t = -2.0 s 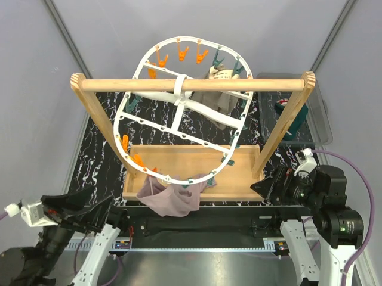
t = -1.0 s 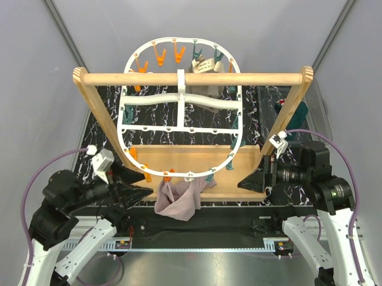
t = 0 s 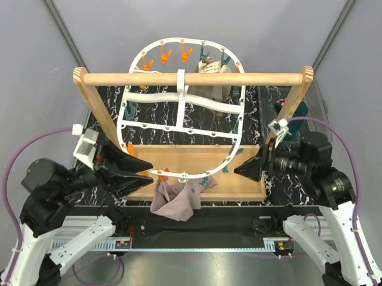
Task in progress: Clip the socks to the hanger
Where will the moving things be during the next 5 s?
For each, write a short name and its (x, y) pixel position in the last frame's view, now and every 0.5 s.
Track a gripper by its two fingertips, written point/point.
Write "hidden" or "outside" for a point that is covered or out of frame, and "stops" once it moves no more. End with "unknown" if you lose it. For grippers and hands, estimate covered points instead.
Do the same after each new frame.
white oval clip hanger: (181, 107) (189, 100) (196, 98) (182, 108) (183, 100) (179, 104) (180, 99) stops
robot's left gripper: (153, 165)/(153, 177) (156, 163)/(159, 172) (153, 161)/(159, 169) (151, 169)/(154, 181) (151, 187)/(144, 205) (163, 172)/(159, 184) (198, 182)/(201, 195) (210, 177)/(217, 190) (219, 188)/(225, 200) (206, 181)/(214, 198) (204, 180)/(212, 197)
robot's right gripper: (235, 169)/(244, 163) (242, 177)/(253, 172) (241, 154)/(256, 151) (230, 154)/(242, 141) (229, 173)/(234, 150) (222, 169)/(223, 151) (217, 166)/(216, 155) (221, 173)/(221, 156) (220, 171)/(221, 154) (225, 184)/(226, 159) (217, 178)/(216, 158)

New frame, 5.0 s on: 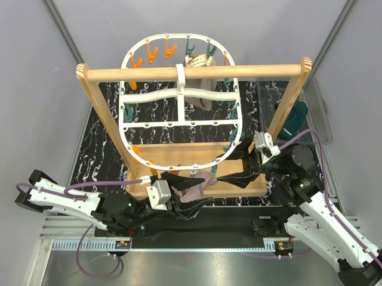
white oval clip hanger: (181, 101) (180, 101) (180, 101) (180, 100) (180, 99) (183, 100) (186, 99) (189, 97) (193, 94) (205, 91) (196, 92)
robot's left gripper: (204, 180)/(212, 197) (204, 180)/(211, 196) (204, 180)/(211, 196) (208, 183)/(214, 199) (214, 190)/(218, 208) (207, 186)/(212, 206) (207, 178)/(212, 199) (213, 173)/(221, 193) (212, 164)/(222, 177) (218, 164)/(228, 170) (215, 166)/(225, 167)
robot's right gripper: (218, 177)/(216, 158) (213, 183)/(212, 164) (212, 180)/(212, 161) (210, 174)/(210, 166) (212, 176)/(211, 172) (213, 183)/(212, 179) (214, 185)/(213, 181) (215, 184)/(214, 180) (215, 182)/(214, 178) stops

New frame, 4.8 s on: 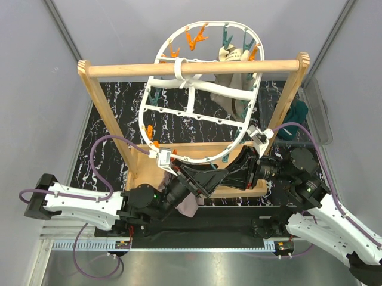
white oval clip hanger: (201, 92) (185, 92) (175, 92) (175, 93) (165, 91) (163, 94) (165, 97) (166, 99) (167, 98) (170, 94) (177, 91)
robot's left gripper: (216, 165)/(226, 169) (210, 168)/(222, 164) (202, 174)/(215, 164) (194, 179)/(210, 170) (183, 185)/(193, 188) (189, 183)/(196, 195) (214, 177)/(235, 180) (220, 173)/(235, 167) (216, 161)/(231, 155) (211, 161)/(228, 156) (210, 159)/(225, 153)
robot's right gripper: (214, 180)/(214, 177) (212, 175)/(212, 173) (210, 169)/(211, 167) (214, 168)/(215, 165) (210, 166)/(211, 163) (210, 165)/(211, 162) (215, 165)/(216, 162) (218, 166)/(219, 163) (218, 165)/(219, 162) (221, 167)/(222, 164) (221, 167)/(222, 165)

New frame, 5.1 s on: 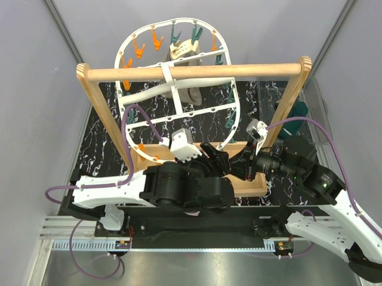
white oval clip hanger: (177, 91) (178, 91) (180, 89) (180, 89) (183, 87) stops
robot's left gripper: (210, 158)/(225, 152) (216, 156)/(226, 153) (212, 157)/(226, 152) (208, 157)/(221, 151) (211, 156)/(219, 152) (209, 156)/(216, 153) (207, 155)/(213, 153) (206, 155)/(213, 154) (206, 156)/(212, 154) (203, 157)/(209, 155) (200, 157)/(206, 156)
robot's right gripper: (221, 167)/(222, 164) (221, 168)/(222, 166) (222, 169)/(223, 166) (222, 169)/(223, 167) (221, 170)/(222, 167) (221, 175)/(224, 166) (214, 175)/(218, 163) (223, 171)/(230, 160) (276, 156)/(290, 160) (298, 131)/(308, 138) (302, 146)/(313, 155)

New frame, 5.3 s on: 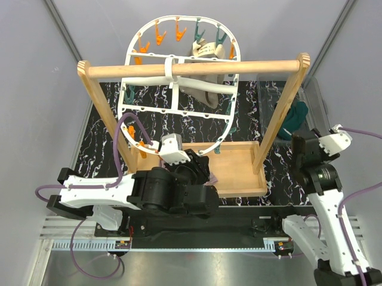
dark green sock: (292, 119) (292, 119) (292, 119) (292, 119) (292, 119) (292, 119) (292, 116) (291, 114) (290, 120) (287, 123) (280, 121)
robot's right gripper: (305, 142)/(316, 155) (311, 127)/(319, 142) (298, 107)/(305, 120) (286, 93)/(295, 101) (277, 105)/(287, 110) (283, 108)/(283, 108) (288, 100)/(288, 100) (295, 99)/(295, 99) (299, 107)/(299, 107) (287, 102)/(287, 102) (279, 109)/(284, 112)

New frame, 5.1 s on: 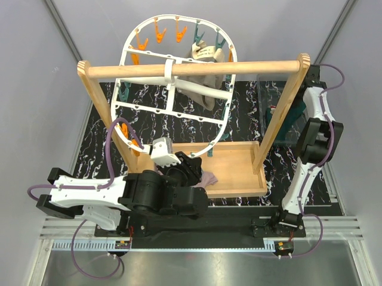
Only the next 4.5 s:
dark green sock: (279, 121) (278, 121) (276, 121) (286, 122) (296, 113) (272, 140) (255, 164) (245, 187) (232, 200) (218, 193)
robot's right gripper: (279, 101)/(285, 105) (268, 107)/(276, 111) (273, 111)/(273, 111) (288, 109)/(288, 109) (310, 93)/(310, 93) (300, 109)/(300, 109) (254, 151)/(254, 151) (242, 178)/(242, 178) (232, 186)/(232, 186) (216, 176)/(216, 176)

